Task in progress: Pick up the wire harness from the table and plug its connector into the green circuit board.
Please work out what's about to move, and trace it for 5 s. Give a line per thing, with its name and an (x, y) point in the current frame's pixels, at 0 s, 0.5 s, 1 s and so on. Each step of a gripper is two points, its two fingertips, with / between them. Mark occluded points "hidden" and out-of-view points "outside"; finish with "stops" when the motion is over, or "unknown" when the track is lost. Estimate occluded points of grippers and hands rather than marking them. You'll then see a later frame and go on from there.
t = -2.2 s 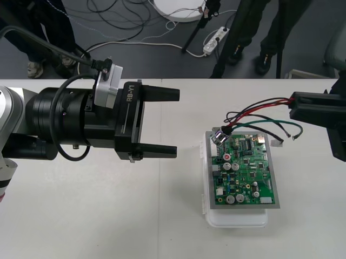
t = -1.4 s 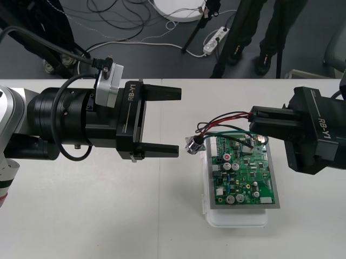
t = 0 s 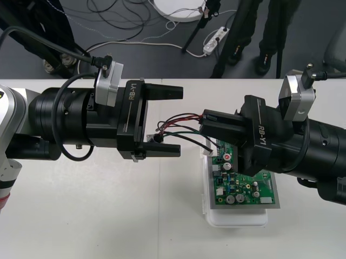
wire harness with metal button: (181, 132) (177, 130) (173, 128) (169, 129) (169, 132) (169, 133) (170, 132) (170, 132) (169, 132) (168, 132) (163, 130)
robot's left gripper: (179, 148)/(182, 97) (179, 148)/(182, 97) (179, 148)/(183, 96) (181, 147)/(184, 96) (181, 147)/(184, 95) (181, 147)/(184, 95) (182, 127)/(183, 112) (182, 120)/(182, 118) (181, 119)/(181, 117) (179, 118)/(179, 116) (171, 112)/(172, 111)
robot's right gripper: (203, 123)/(204, 118) (194, 123)/(195, 117) (190, 119)/(191, 114) (185, 120)/(186, 115) (185, 125)/(186, 119) (186, 125)/(186, 120) (186, 124)/(187, 119) (187, 123)/(188, 118) (185, 133)/(189, 108) (183, 146)/(191, 98) (184, 147)/(191, 99)

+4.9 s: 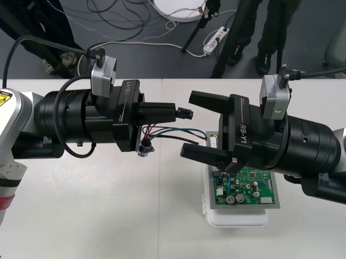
wire harness with metal button: (165, 130) (157, 128) (148, 144) (147, 155) (160, 166) (171, 172) (173, 173) (177, 174) (182, 176) (184, 178) (186, 179)
robot's left gripper: (174, 114)/(174, 113) (160, 117)/(160, 115) (149, 135)/(149, 134) (145, 147)/(145, 146) (162, 162)/(162, 161) (174, 170)/(175, 169) (177, 172)/(177, 170) (184, 174)/(184, 173) (193, 174)/(193, 172) (197, 173)/(197, 172) (201, 177)/(201, 176)
robot's right gripper: (183, 146)/(191, 98) (203, 160)/(204, 109) (266, 153)/(259, 107) (297, 163)/(292, 124) (314, 168)/(309, 131) (317, 175)/(309, 139) (305, 181)/(296, 146) (290, 186)/(283, 152) (282, 195)/(273, 161) (278, 192)/(269, 158) (273, 192)/(266, 158)

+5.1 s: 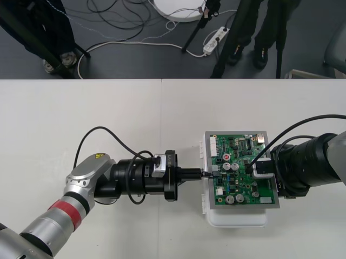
robot's left gripper: (202, 177)/(202, 176) (202, 177)/(202, 175) (203, 175)/(203, 174) (205, 176)/(205, 175) (206, 177)/(206, 175) (206, 176)/(206, 175) (192, 188)/(191, 161) (170, 192)/(171, 158) (134, 195)/(141, 161) (98, 197)/(111, 160) (63, 180)/(79, 140)
robot's right gripper: (273, 192)/(266, 158) (273, 192)/(266, 158) (272, 192)/(265, 158) (272, 192)/(265, 158) (272, 192)/(265, 158) (274, 192)/(267, 158) (300, 190)/(290, 156) (316, 184)/(309, 149) (324, 175)/(314, 137) (321, 159)/(312, 117) (333, 168)/(321, 124)

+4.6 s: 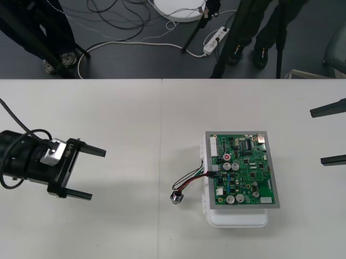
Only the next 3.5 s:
robot's left gripper: (91, 195)/(105, 157) (56, 176)/(72, 136) (31, 169)/(51, 128) (27, 166)/(48, 125) (20, 174)/(41, 133) stops
robot's right gripper: (322, 160)/(312, 117) (336, 168)/(324, 124) (344, 168)/(330, 118) outside/(334, 116) outside outside stops

